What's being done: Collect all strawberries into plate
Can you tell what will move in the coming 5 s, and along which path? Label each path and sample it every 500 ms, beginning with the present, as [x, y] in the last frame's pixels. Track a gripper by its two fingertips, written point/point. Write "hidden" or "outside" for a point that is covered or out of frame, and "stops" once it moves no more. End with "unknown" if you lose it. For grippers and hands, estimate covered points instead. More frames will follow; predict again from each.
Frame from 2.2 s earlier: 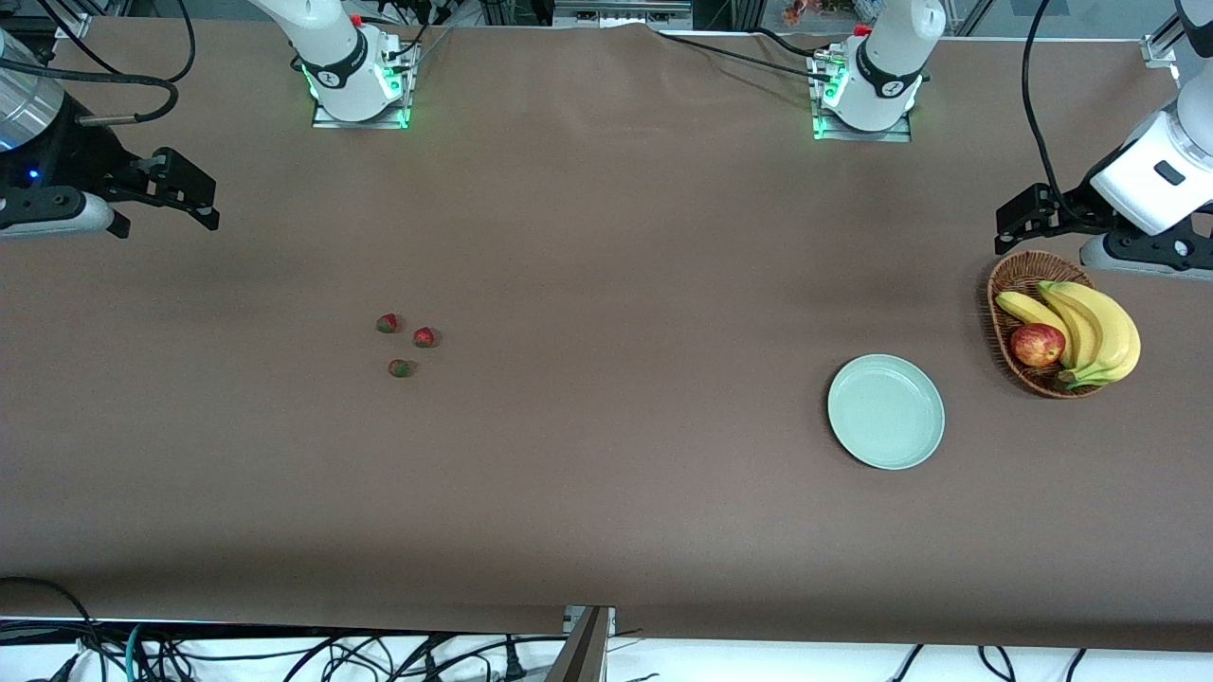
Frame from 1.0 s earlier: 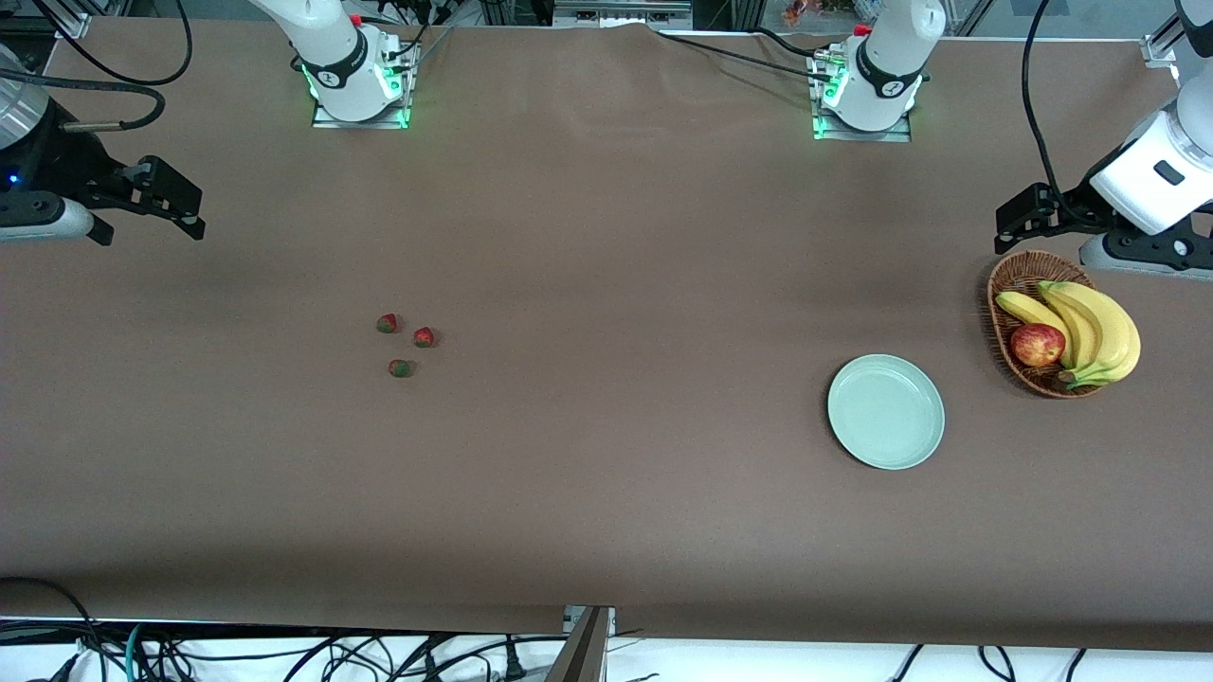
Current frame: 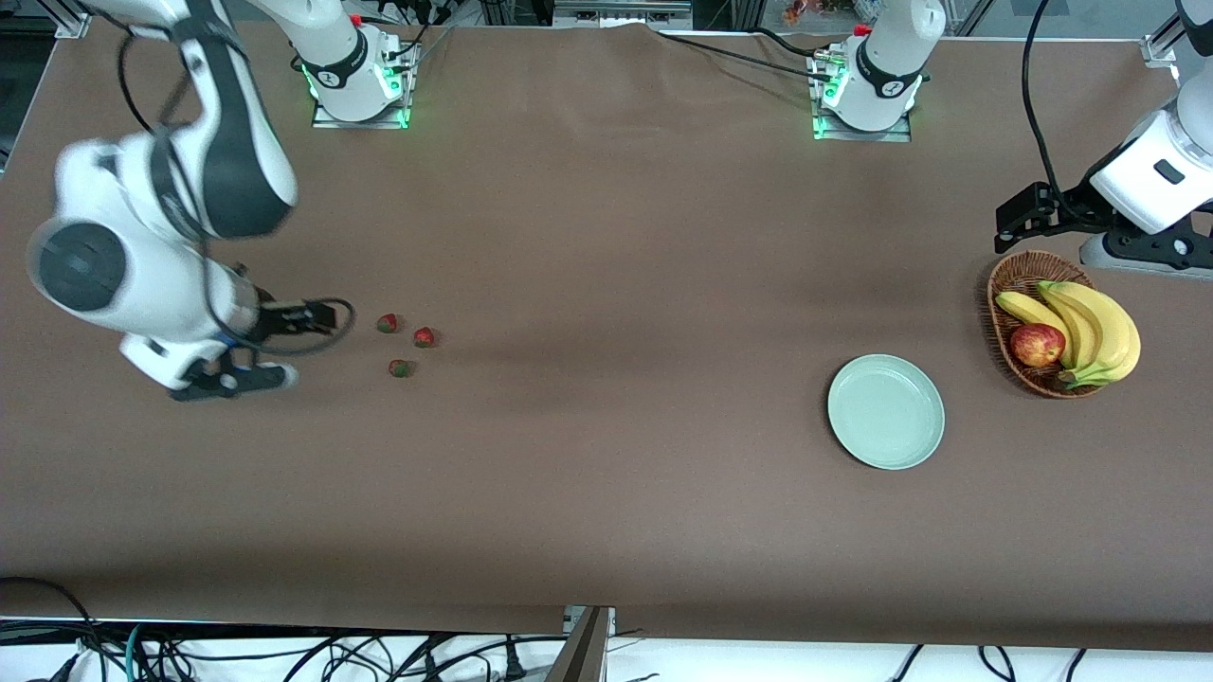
strawberry: [400, 368] hidden hidden hidden [400, 368] [401, 374] [430, 380] hidden [718, 328] [734, 325] [721, 359]
robot's left gripper: [999, 247]/[1076, 256] [999, 246]/[1076, 255] [999, 246]/[1076, 255] [997, 245]/[1074, 255] [996, 244]/[1073, 254] [995, 243]/[1072, 253] [993, 243]/[1070, 253] [993, 243]/[1069, 253] [992, 243]/[1069, 253] [989, 244]/[1065, 254] [971, 232]/[1045, 243]
robot's right gripper: [260, 337]/[324, 329] [340, 380]/[393, 373] [361, 377]/[410, 373] [376, 367]/[413, 366] [385, 364]/[407, 363] [385, 369]/[402, 368] [422, 374]/[441, 374] [586, 363]/[603, 366] [710, 326]/[725, 329] [737, 317]/[753, 321] [722, 326]/[744, 330]

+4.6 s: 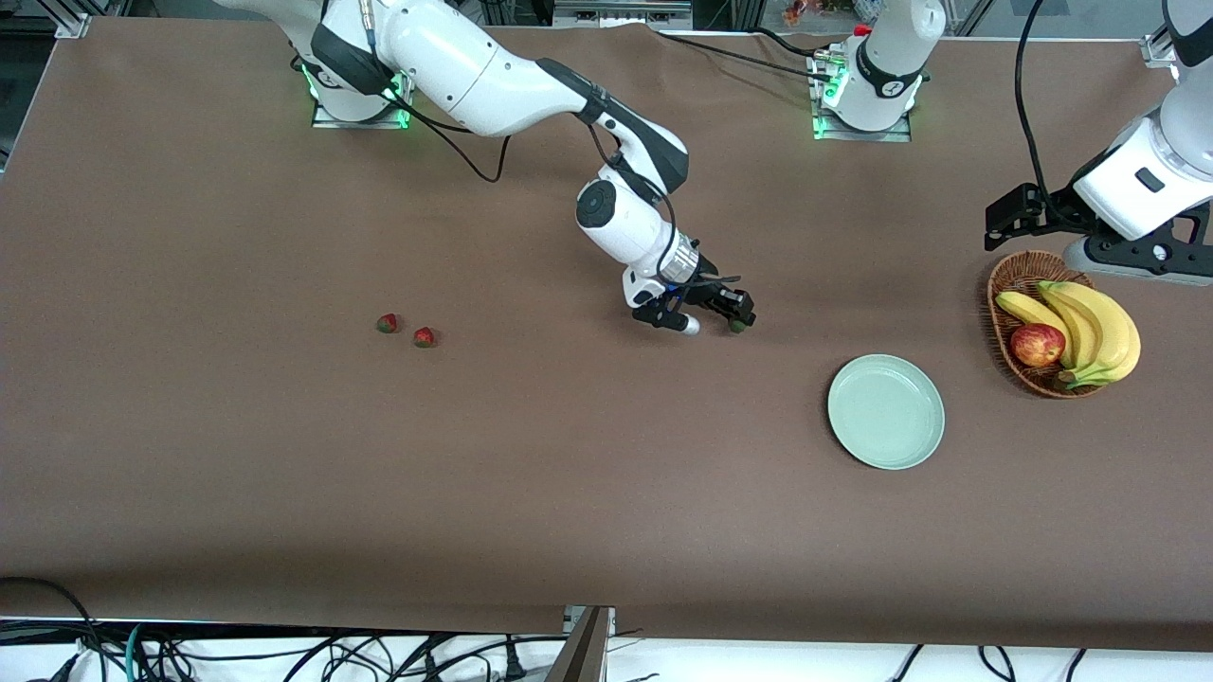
strawberry: [737, 324] [717, 366] [713, 378] [713, 382] hidden hidden hidden hidden hidden hidden hidden
strawberry: [425, 337] [425, 337] hidden hidden hidden hidden hidden hidden [498, 345] [570, 347] [675, 352]
robot's left gripper: [989, 244]/[1065, 254] [964, 231]/[1037, 244] [953, 271]/[1021, 282] [819, 374]/[875, 372] [699, 387]/[748, 381] [703, 384]/[722, 382] [746, 386]/[764, 384] [870, 395]/[891, 397] [879, 392]/[907, 399] [868, 394]/[922, 407] [888, 414]/[945, 427]
robot's right gripper: [734, 319]/[751, 322] [721, 327]/[748, 332] [658, 361]/[698, 370] [490, 389]/[538, 390] [409, 355]/[455, 353] [409, 340]/[451, 339] [416, 337]/[446, 337] [421, 338]/[438, 338] [442, 351]/[460, 350] [566, 343]/[583, 344] [678, 350]/[694, 353]

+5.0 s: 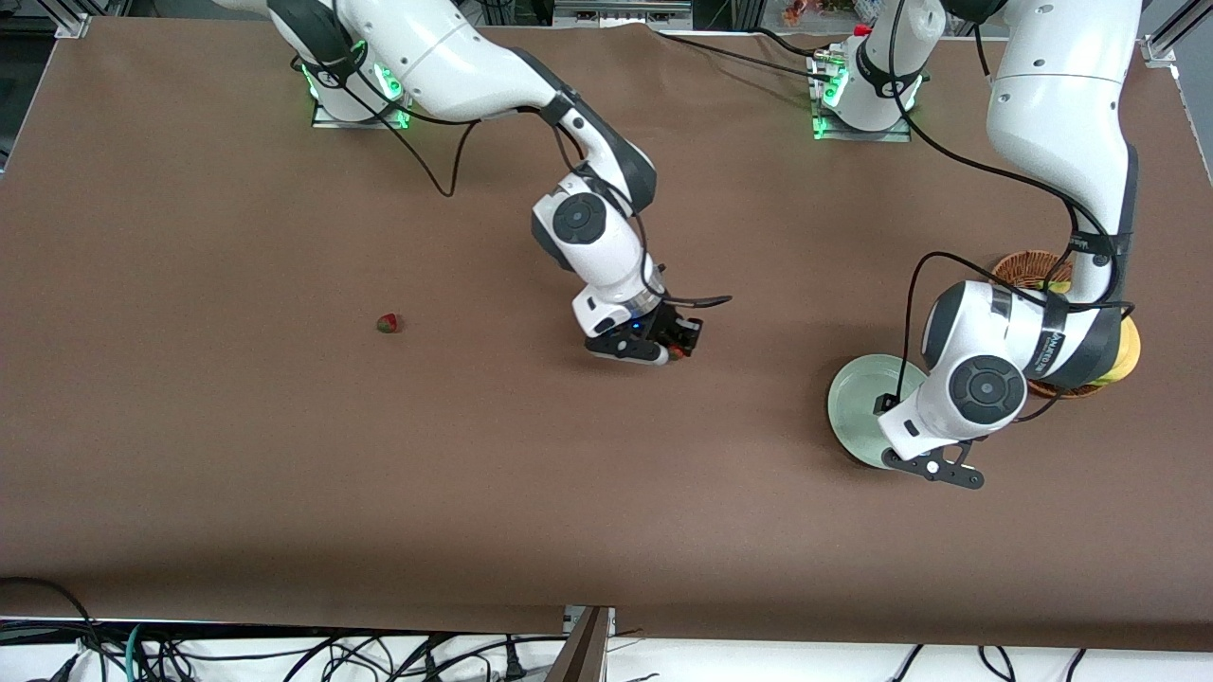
strawberry: [675, 352] hidden hidden hidden hidden hidden hidden hidden hidden [853, 396] [853, 396]
robot's left gripper: [889, 414]/[947, 427] [842, 413]/[894, 420] [820, 407]/[869, 412] [782, 366]/[830, 368] [737, 321]/[785, 319] [734, 324]/[778, 319] [744, 331]/[762, 329] [815, 355]/[837, 356] [862, 389]/[882, 396] [844, 392]/[890, 408] [875, 391]/[932, 410]
robot's right gripper: [672, 350]/[689, 353] [716, 336]/[734, 337] [704, 349]/[735, 352] [644, 373]/[680, 380] [526, 380]/[568, 383] [403, 358]/[442, 355] [362, 328]/[386, 326] [363, 324]/[387, 323] [366, 322]/[390, 321] [368, 324]/[392, 323] [375, 325]/[398, 324]

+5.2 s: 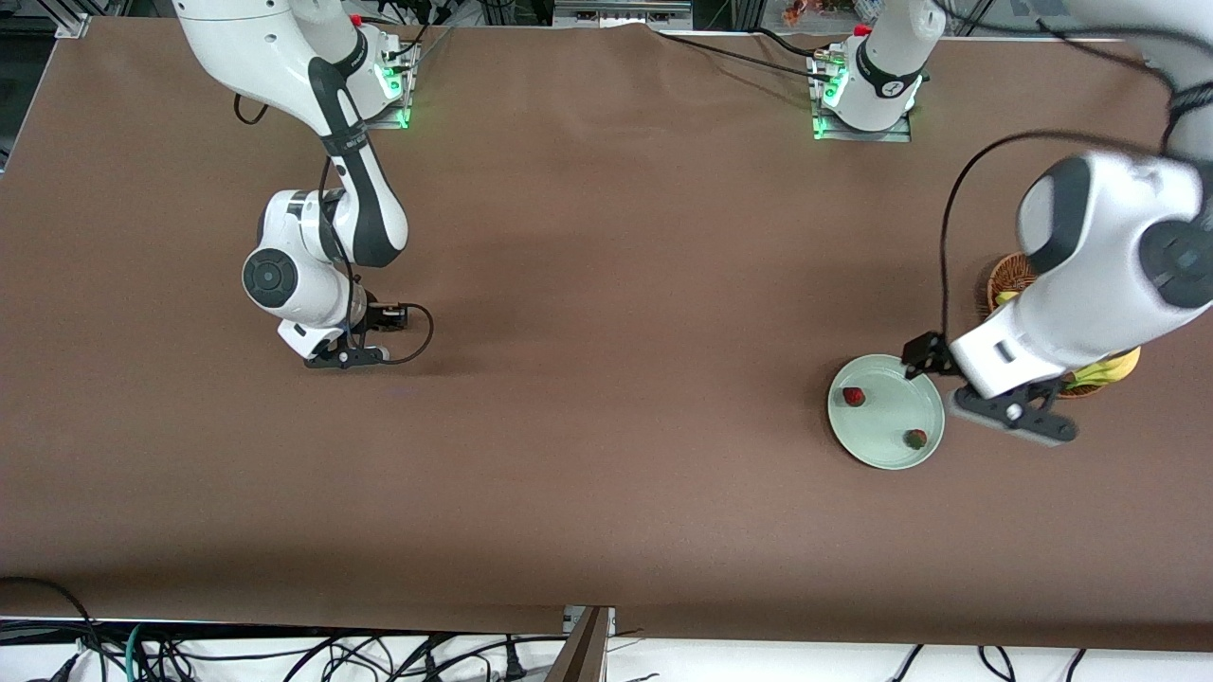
robot's left gripper: [911, 371]/[976, 392] [984, 330]/[1061, 350] [982, 332]/[1058, 352] [983, 327]/[1058, 347] [985, 322]/[1059, 341] [988, 321]/[1062, 340] [978, 306]/[1050, 326] [953, 281]/[1017, 301] [879, 322]/[931, 336] [777, 308]/[826, 309] [731, 287]/[778, 285]
robot's right gripper: [376, 326]/[398, 325] [378, 327]/[397, 325] [380, 333]/[397, 332] [408, 364]/[427, 361] [520, 380]/[538, 379] [624, 377]/[640, 379] [701, 339]/[716, 342] [727, 329]/[749, 335] [683, 352]/[721, 363] [588, 368]/[636, 377] [460, 347]/[519, 350]

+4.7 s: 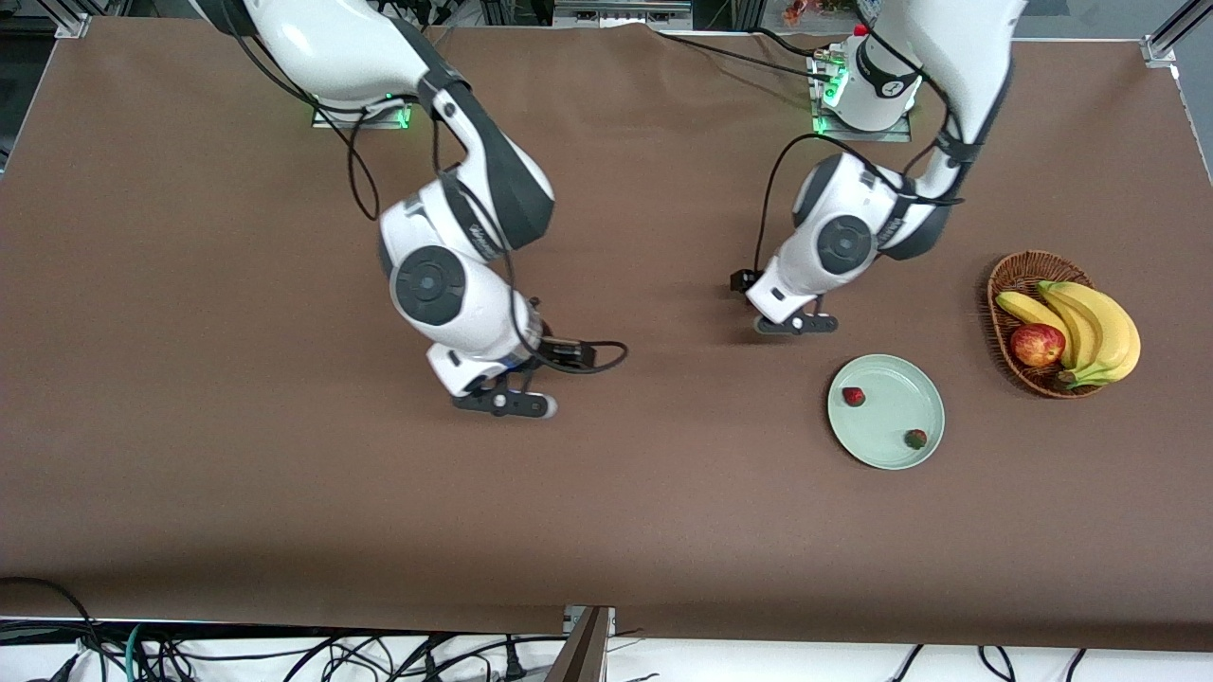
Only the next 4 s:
robot's left gripper: [741, 287]/[789, 287] [734, 289]/[777, 288] [746, 293]/[762, 293] [807, 315]/[826, 315] [881, 373]/[900, 381] [864, 376]/[898, 392] [933, 375]/[1004, 396] [992, 307]/[1075, 316] [974, 253]/[1050, 258]
robot's right gripper: [527, 361]/[580, 366] [405, 316]/[466, 317] [307, 250]/[372, 247] [231, 230]/[301, 226] [191, 228]/[265, 220] [169, 227]/[243, 222] [148, 228]/[227, 224] stops

